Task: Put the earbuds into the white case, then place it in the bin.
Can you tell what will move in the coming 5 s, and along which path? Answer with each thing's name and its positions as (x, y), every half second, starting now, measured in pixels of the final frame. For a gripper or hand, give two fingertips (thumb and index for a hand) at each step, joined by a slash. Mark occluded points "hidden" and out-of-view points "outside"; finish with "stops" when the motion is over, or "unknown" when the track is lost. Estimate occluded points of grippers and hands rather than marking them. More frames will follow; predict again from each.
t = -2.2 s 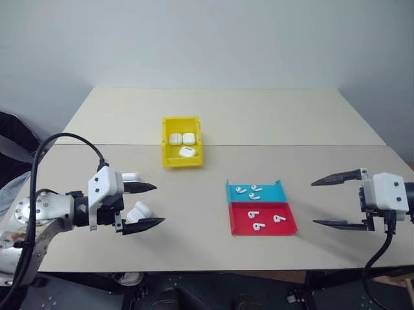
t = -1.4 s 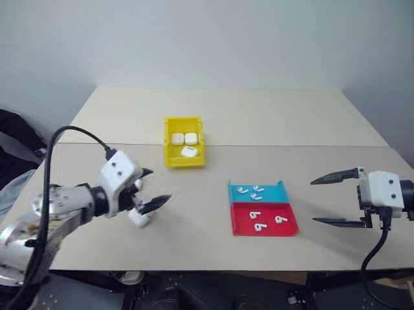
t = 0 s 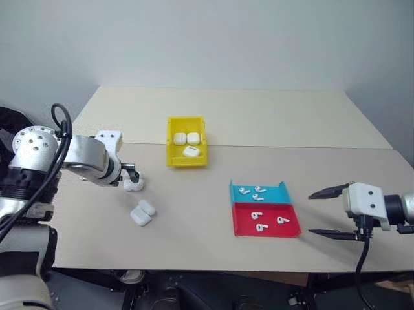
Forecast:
white earbud charging case: (133, 181) (133, 181) (133, 181) (133, 181) hidden hidden hidden hidden (215, 187) stops
left gripper: (124, 177)/(136, 181) (123, 179)/(139, 184) (123, 182)/(143, 185) (125, 181)/(146, 184) (127, 175)/(147, 176) (129, 169)/(148, 167) (163, 169)/(182, 175) (190, 173)/(211, 191) (206, 178)/(228, 201) stops
right gripper: (308, 198)/(308, 230) (311, 197)/(310, 229) (313, 196)/(311, 228) (314, 195)/(312, 227) (315, 195)/(313, 227) (316, 194)/(314, 227) (307, 197)/(306, 223) (294, 208)/(293, 228) (285, 215)/(285, 228) (282, 215)/(283, 225) (281, 216)/(282, 225)

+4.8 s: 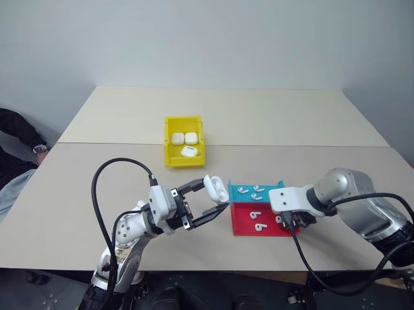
white earbud charging case: (215, 189) (215, 190) (216, 189) (216, 186) (218, 187) (224, 187) (223, 187) (223, 190) (222, 194) (207, 215) (206, 216)
white earbud: (281, 220) (281, 220) (278, 210) (269, 185) (266, 156) (248, 155) (231, 166) (226, 178) (224, 187) (208, 207) (208, 209)
left gripper: (207, 180)/(229, 203) (207, 181)/(229, 204) (207, 180)/(229, 203) (208, 178)/(231, 202) (210, 178)/(233, 205) (217, 175)/(237, 207) (217, 176)/(237, 207) (216, 178)/(236, 209) (215, 183)/(234, 212) (202, 203)/(217, 229) (201, 205)/(217, 230)
right gripper: (281, 215)/(282, 225) (280, 216)/(281, 224) (276, 207)/(276, 214) (268, 181)/(267, 189) (263, 150)/(262, 161) (244, 147)/(244, 161) (227, 159)/(226, 173) (225, 167)/(225, 184) (228, 165)/(232, 191) (238, 169)/(242, 184) (237, 180)/(242, 192)

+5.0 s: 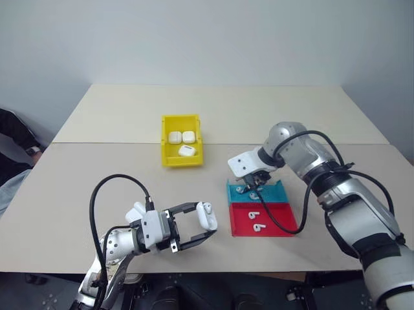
white earbud charging case: (206, 216) (207, 216) (208, 215) (208, 215) (208, 211) (226, 187) (233, 181) stops
white earbud: (208, 209) (208, 208) (209, 208) (210, 207) (209, 203) (228, 179) (236, 172) stops
white earbud: (243, 191) (243, 191) (243, 191) (240, 190) (239, 186) (257, 136) (245, 174) (242, 183) (240, 186) stops
left gripper: (201, 205)/(217, 230) (202, 204)/(217, 229) (203, 203)/(218, 228) (203, 203)/(219, 228) (203, 200)/(218, 225) (220, 176)/(239, 204) (227, 170)/(247, 199) stops
right gripper: (237, 180)/(242, 192) (236, 182)/(241, 193) (236, 185)/(240, 193) (236, 187)/(239, 192) (235, 183)/(237, 190) (256, 132)/(252, 143) (245, 169)/(240, 182) (242, 177)/(238, 190) (240, 180)/(236, 192) (235, 181)/(234, 200) (252, 172)/(248, 188)

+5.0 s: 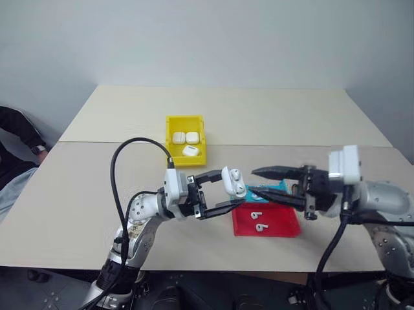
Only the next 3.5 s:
white earbud charging case: (234, 182) (235, 181) (236, 180) (237, 178) hidden (193, 136) hidden (180, 148)
left gripper: (227, 172)/(245, 200) (229, 171)/(245, 198) (230, 169)/(245, 195) (232, 167)/(245, 192) (202, 143)/(219, 157) (179, 126)/(199, 134) (171, 124)/(203, 136) (170, 150)/(188, 172)
right gripper: (252, 172)/(248, 188) (248, 165)/(245, 178) (242, 169)/(241, 177) (236, 172)/(236, 176) (246, 161)/(246, 164) (253, 158)/(253, 160) (265, 167)/(265, 169) (297, 183)/(297, 185)
human hand: (49, 159)/(47, 166) (49, 159)/(47, 166) (50, 159)/(47, 166) (50, 160)/(47, 167) (50, 157)/(46, 166) (42, 150)/(36, 157) (19, 143)/(15, 151) (21, 149)/(16, 156)

